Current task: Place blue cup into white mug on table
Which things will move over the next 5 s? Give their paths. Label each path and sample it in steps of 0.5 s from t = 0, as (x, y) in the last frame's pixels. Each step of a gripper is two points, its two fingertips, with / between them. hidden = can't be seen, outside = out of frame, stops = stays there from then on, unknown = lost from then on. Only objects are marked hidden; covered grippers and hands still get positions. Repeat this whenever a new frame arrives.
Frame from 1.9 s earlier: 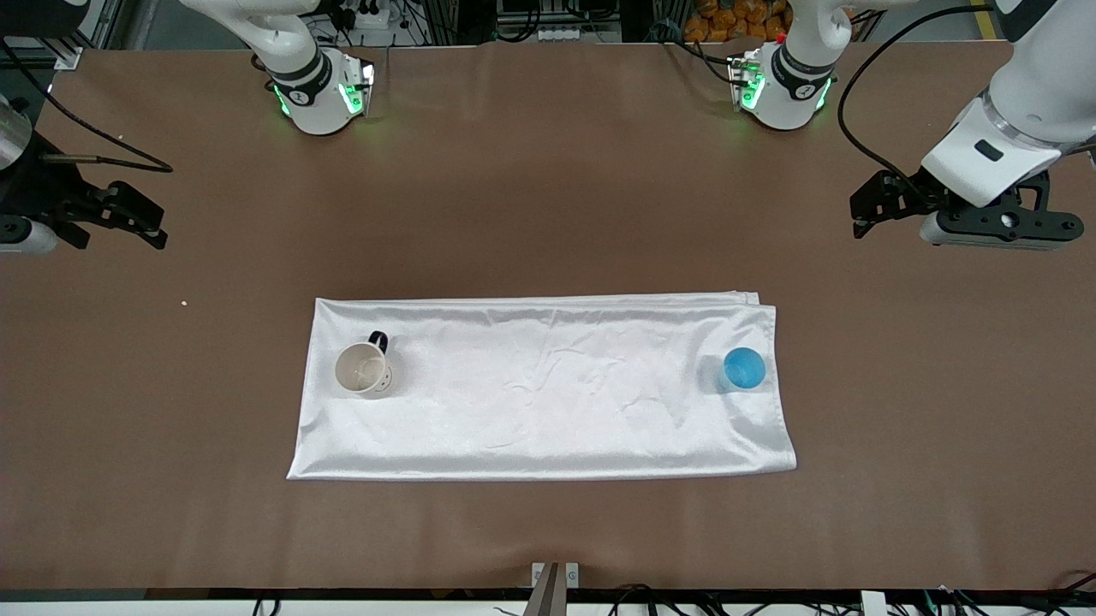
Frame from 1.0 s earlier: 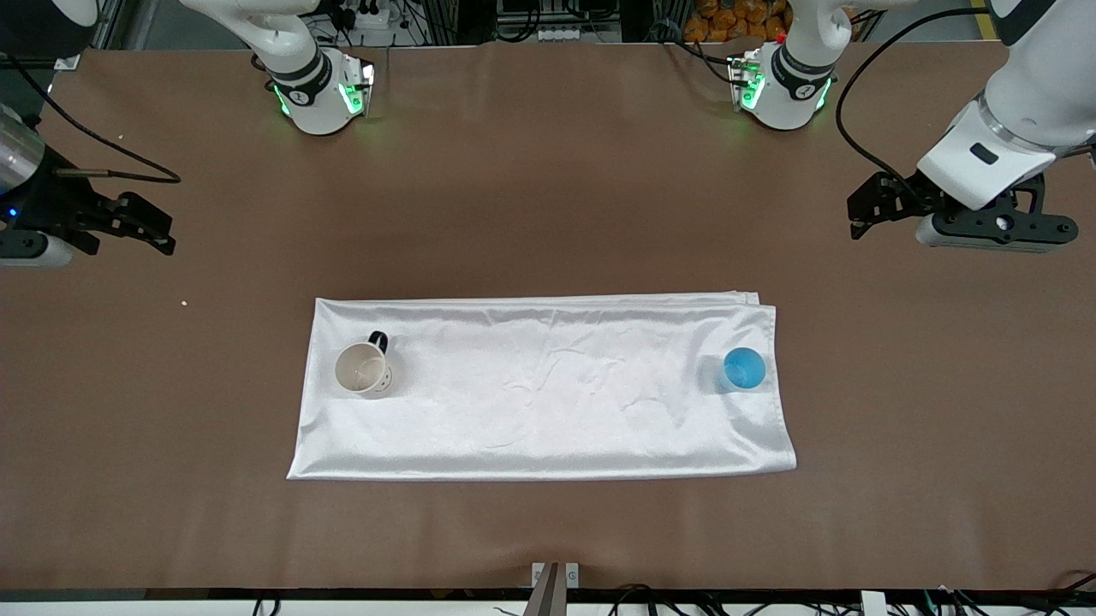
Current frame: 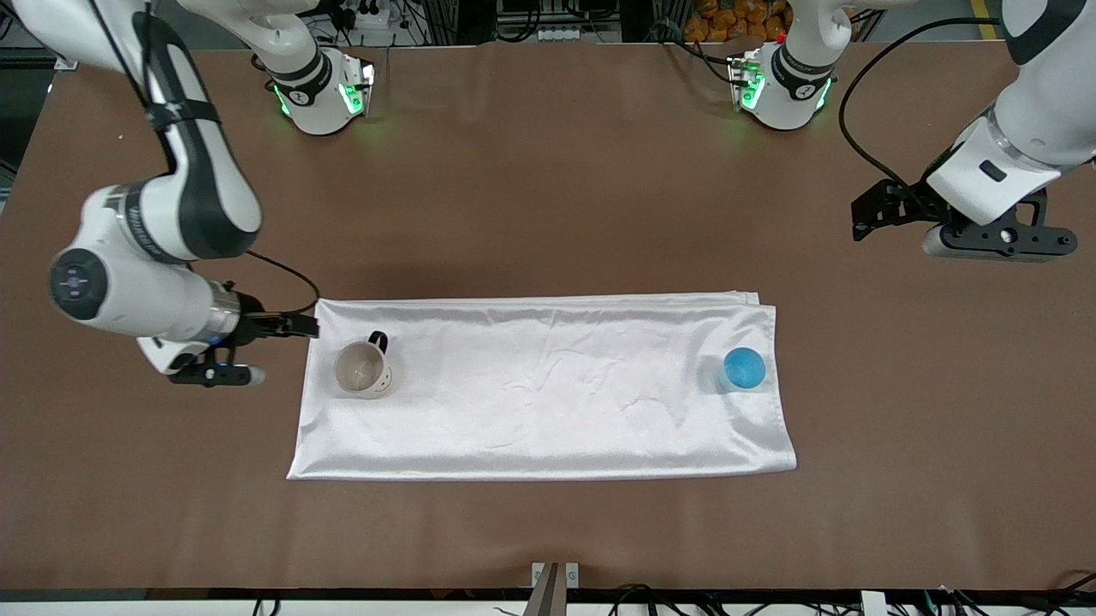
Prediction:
white mug with black handle: (363, 368) (363, 368) (363, 368) (363, 368) (361, 372) (360, 377) (373, 377) (441, 333) (500, 290) (520, 266) (541, 243)
blue cup: (742, 370) (742, 370) (742, 370) (742, 370) hidden hidden hidden hidden (757, 371) (788, 344) (819, 317)
robot's left gripper: (857, 236)/(925, 241) (813, 267)/(878, 275) (762, 324)/(821, 334) (729, 355)/(783, 363) (704, 368)/(755, 376) (700, 368)/(748, 375) (695, 363)/(740, 370) (716, 369)/(728, 371) (723, 375)/(725, 375) (747, 375)/(750, 376) (799, 308)/(802, 308)
robot's right gripper: (267, 331)/(315, 332) (310, 332)/(357, 332) (332, 338)/(377, 338) (346, 332)/(389, 331) (349, 346)/(391, 345) (363, 353)/(380, 352) (372, 354)/(381, 354) (446, 309)/(455, 310) (513, 254)/(522, 255) (535, 226)/(544, 228) (543, 218)/(551, 220)

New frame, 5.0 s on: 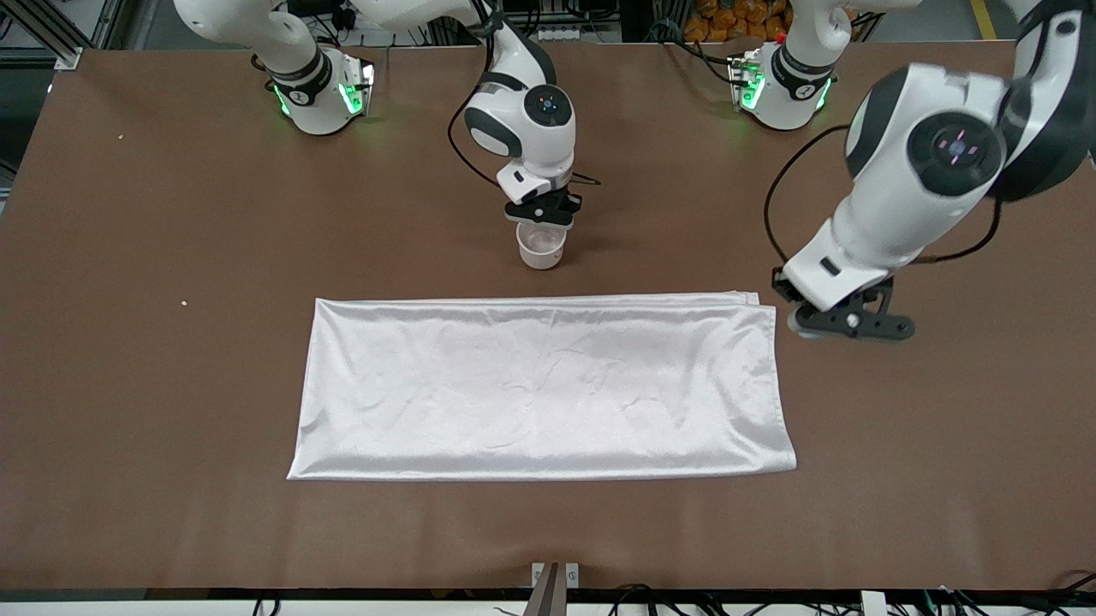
blue cup: (819, 317) (873, 255) (867, 246) (835, 236) (807, 224) (736, 202) (618, 200) (569, 221) (544, 234) stops
robot's left gripper: (799, 308)/(802, 308) (851, 239)/(854, 239) (843, 233)/(846, 234) (806, 220)/(809, 221) (780, 210)/(783, 211) (707, 188)/(710, 189) (592, 189)/(594, 190) (547, 212)/(549, 213) (522, 228)/(523, 229) (515, 224)/(517, 225) (521, 218)/(523, 219)
robot's right gripper: (543, 218)/(551, 220) (543, 219)/(552, 221) (531, 213)/(566, 222) (536, 204)/(578, 217) (528, 228)/(573, 242) (428, 314)/(478, 318) (354, 343)/(403, 341) (322, 360)/(369, 354) (317, 346)/(363, 340) (310, 315)/(356, 308) (287, 309)/(334, 299)

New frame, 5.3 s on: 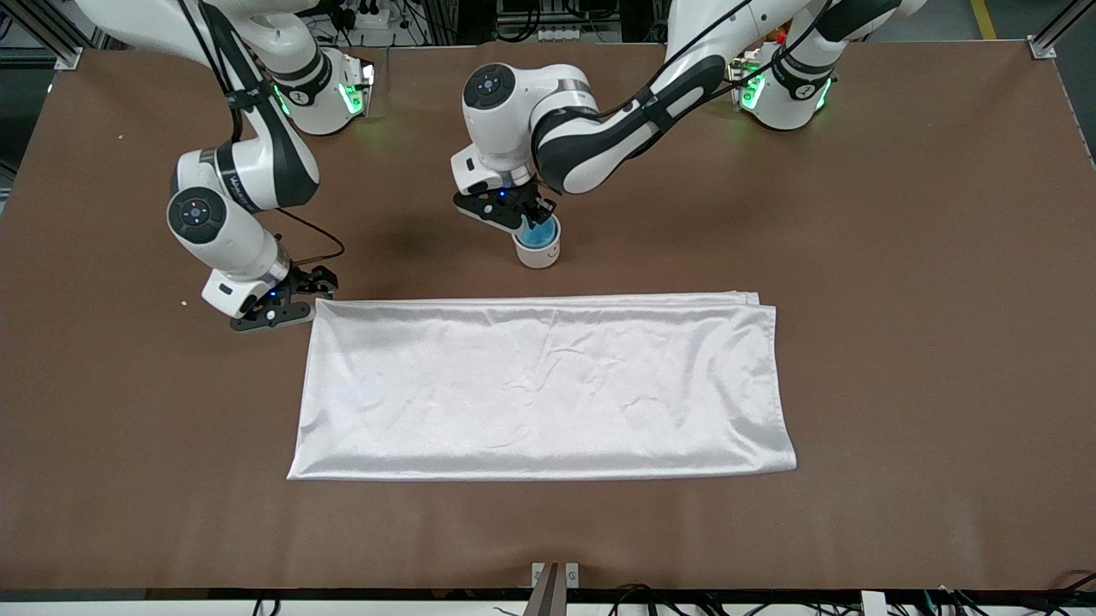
robot's left gripper: (517, 218)/(530, 223) (514, 213)/(557, 228) (578, 200)/(633, 214) (675, 197)/(742, 197) (784, 214)/(857, 210) (871, 233)/(944, 229) (862, 236)/(934, 234) (848, 225)/(920, 225) (840, 216)/(911, 216) (837, 204)/(907, 204) (842, 212)/(912, 213)
robot's right gripper: (280, 305)/(327, 295) (272, 289)/(320, 280) (245, 269)/(297, 260) (182, 238)/(245, 231) (109, 219)/(183, 211) (92, 223)/(169, 216) stops

